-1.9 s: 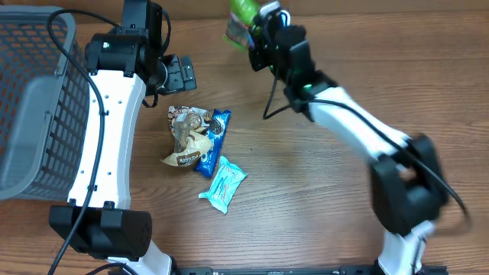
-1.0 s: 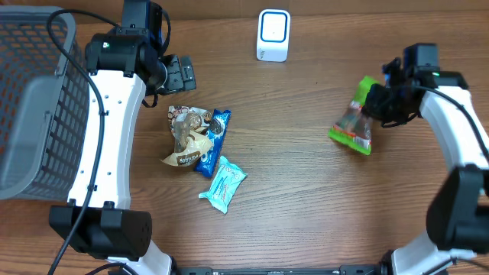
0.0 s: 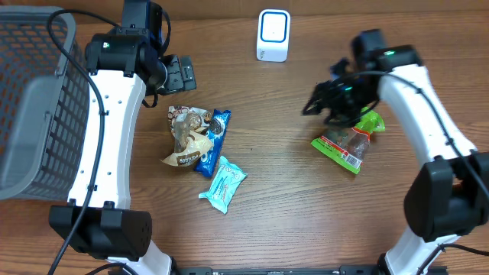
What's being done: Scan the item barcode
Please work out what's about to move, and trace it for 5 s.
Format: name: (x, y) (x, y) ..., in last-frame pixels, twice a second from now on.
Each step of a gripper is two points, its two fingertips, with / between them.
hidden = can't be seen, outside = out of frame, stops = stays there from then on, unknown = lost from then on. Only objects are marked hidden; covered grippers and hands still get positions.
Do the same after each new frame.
teal packet: (224, 185) (224, 185) (225, 186) (228, 184) (242, 173) (256, 162) (266, 158) (268, 163) (270, 166) stops
robot's right gripper: (301, 115)/(322, 123) (226, 154)/(255, 159) (216, 174)/(238, 178) (229, 176)/(230, 176) (251, 136)/(251, 136) (270, 118)/(270, 118) (277, 150)/(278, 150) (258, 146)/(273, 144) (258, 166)/(281, 156) (267, 164)/(284, 157) (272, 162)/(279, 159)

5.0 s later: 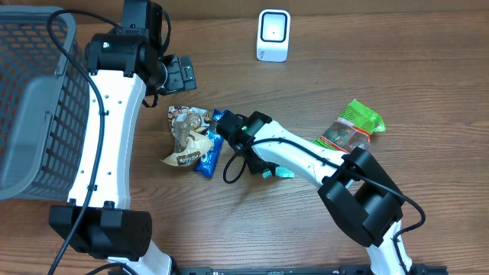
teal packet: (274, 166) (263, 162) (267, 134) (278, 104) (286, 89) (299, 52) (306, 49) hidden (285, 18) (290, 24) (295, 32)
robot's right gripper: (272, 162)/(279, 159) (270, 166)/(272, 165) (273, 126)/(273, 126) (283, 108)/(283, 109) (287, 103)/(287, 103) (307, 66)/(306, 65) (310, 60)/(310, 59) (296, 28)/(297, 28) (290, 37)/(291, 36) (290, 36)/(290, 35) (297, 41)/(297, 41)

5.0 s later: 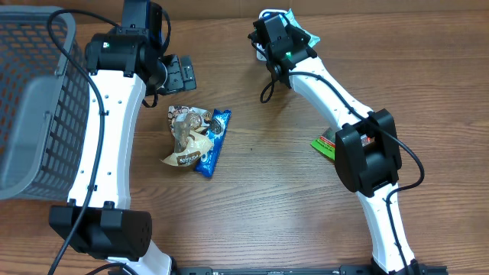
green snack bag: (348, 136) (348, 136) (348, 136) (366, 148) (426, 158) (432, 159) stops
teal packet: (295, 32) (298, 52) (332, 87) (333, 139) (393, 137) stops
blue Oreo pack: (213, 143) (213, 143) (213, 143) (213, 143) (213, 143) (213, 143) (213, 143) (213, 143) (208, 147) (237, 149) (278, 152)
robot's right gripper: (297, 41)/(297, 41) (298, 62)/(299, 61) (331, 95)/(332, 95) (334, 139)/(335, 139) (387, 136)/(401, 141) (343, 72)/(368, 84) (247, 117)/(269, 125) (222, 131)/(240, 135) (208, 147)/(221, 148) (243, 149)/(243, 149) (277, 154)/(286, 156)

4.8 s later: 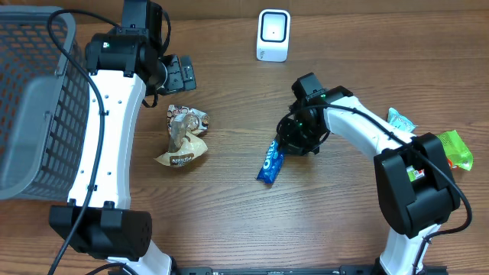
blue Oreo pack: (277, 151) (279, 153) (282, 155) (290, 155) (309, 156) (290, 160) (290, 160) (290, 160) (290, 160) (290, 123) (290, 85)
robot's right gripper: (277, 151)/(283, 153) (286, 130)/(302, 133) (275, 152)/(292, 158) (303, 146)/(303, 146) (319, 148)/(319, 148) (268, 180)/(287, 168) (268, 134)/(294, 126) (302, 147)/(320, 147) (287, 164)/(302, 164) (293, 163)/(294, 163) (290, 96)/(291, 95)

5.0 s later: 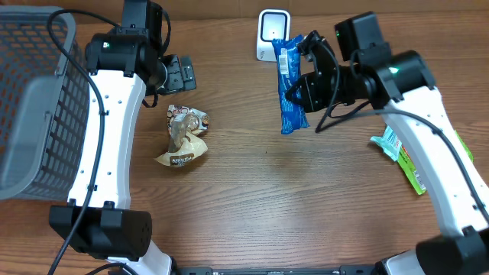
blue Oreo pack: (290, 85) (292, 80) (288, 94) (279, 129) (281, 133) (282, 131) (286, 126) (306, 61) (304, 20) (290, 22) (273, 39)
robot's right gripper: (290, 96)/(291, 95) (291, 88)/(292, 87) (294, 108)/(296, 108) (280, 133)/(281, 133) (280, 139)/(292, 133) (292, 134)/(309, 133) (289, 148)/(290, 148) (319, 83)/(320, 82) (320, 32)/(321, 32) (303, 50)/(304, 50) (299, 59)/(300, 58)

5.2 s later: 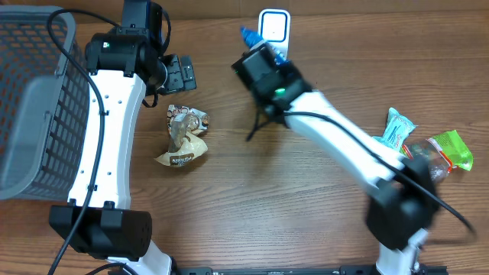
blue Oreo pack: (265, 47) (429, 107) (443, 135) (448, 139) stops
robot's right gripper: (288, 76)/(289, 75) (431, 107)/(432, 108) (415, 119)/(432, 133) (306, 79)/(324, 85) (207, 126)/(223, 127) (203, 134)/(220, 135) (201, 138)/(217, 139) (201, 137)/(218, 138) (202, 137)/(218, 138) (200, 141)/(213, 141) (193, 151)/(203, 150)

